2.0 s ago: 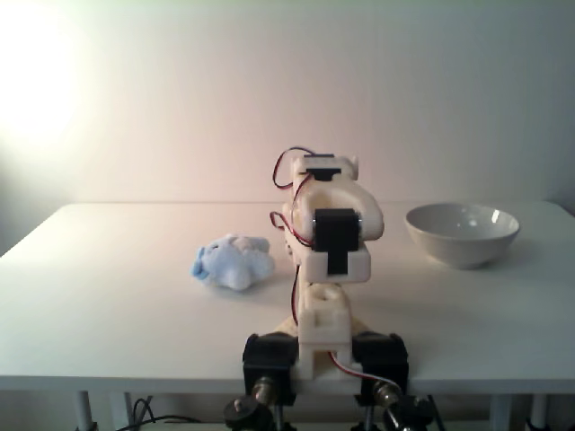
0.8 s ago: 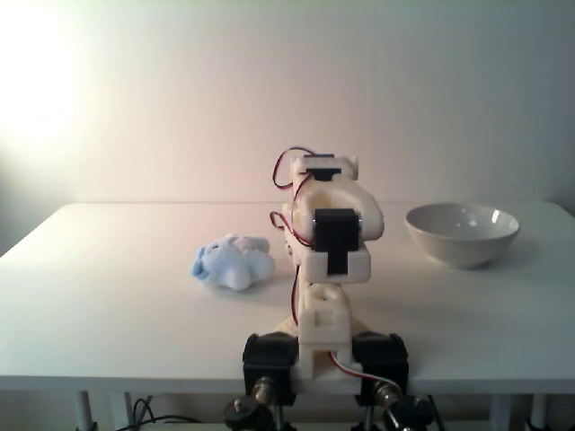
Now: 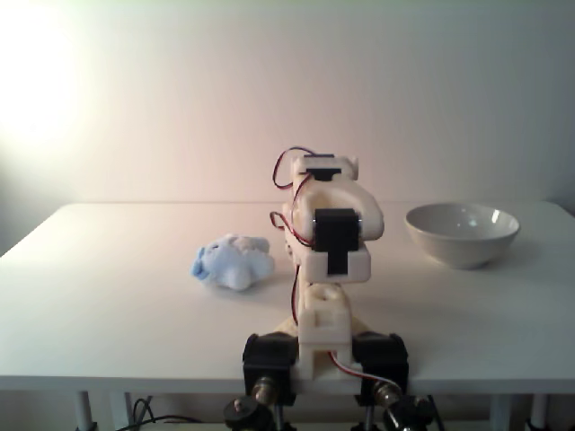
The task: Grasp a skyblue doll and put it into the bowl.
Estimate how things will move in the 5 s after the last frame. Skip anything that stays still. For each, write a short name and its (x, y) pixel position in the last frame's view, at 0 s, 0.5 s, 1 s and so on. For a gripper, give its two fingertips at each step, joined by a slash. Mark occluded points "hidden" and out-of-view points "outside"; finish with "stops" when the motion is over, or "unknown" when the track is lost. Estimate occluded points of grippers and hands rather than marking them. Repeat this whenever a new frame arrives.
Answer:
white robot gripper: (311, 258)/(318, 258) (310, 231)/(317, 231) (307, 179)/(315, 180) (283, 153)/(307, 158) (223, 131)/(296, 145) (217, 148)/(294, 163) (194, 141)/(290, 178) (189, 171)/(287, 211) (173, 204)/(277, 237) (172, 224)/(274, 254) (173, 247)/(277, 270)

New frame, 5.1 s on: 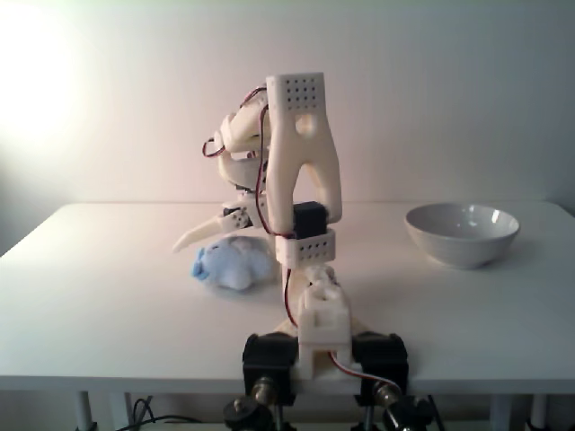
sky-blue plush doll: (233, 262) (233, 262) (242, 260) (252, 254) hidden hidden hidden (410, 124) (442, 148) (465, 175) (467, 197)
white robot gripper: (173, 251)/(278, 273) (172, 250)/(278, 273) (204, 273)/(272, 271) (227, 272)/(271, 269) (258, 235)/(293, 233) (291, 189)/(321, 188) (331, 157)/(358, 156) (382, 144)/(408, 143) (425, 166)/(451, 163) (447, 192)/(473, 190) (450, 212)/(477, 211)

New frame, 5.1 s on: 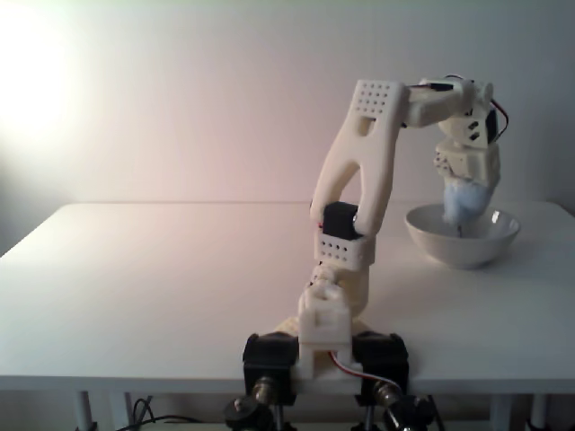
sky-blue plush doll: (466, 201) (460, 199) (463, 214) (467, 224) stops
white robot gripper: (449, 215)/(477, 215) (436, 209)/(478, 215) (421, 186)/(481, 211) (429, 157)/(476, 180) (452, 127)/(464, 131) (371, 84)/(381, 86) (323, 72)/(332, 72) (324, 127)/(332, 127) (323, 203)/(331, 203) (323, 243)/(330, 243) (323, 256)/(330, 256)

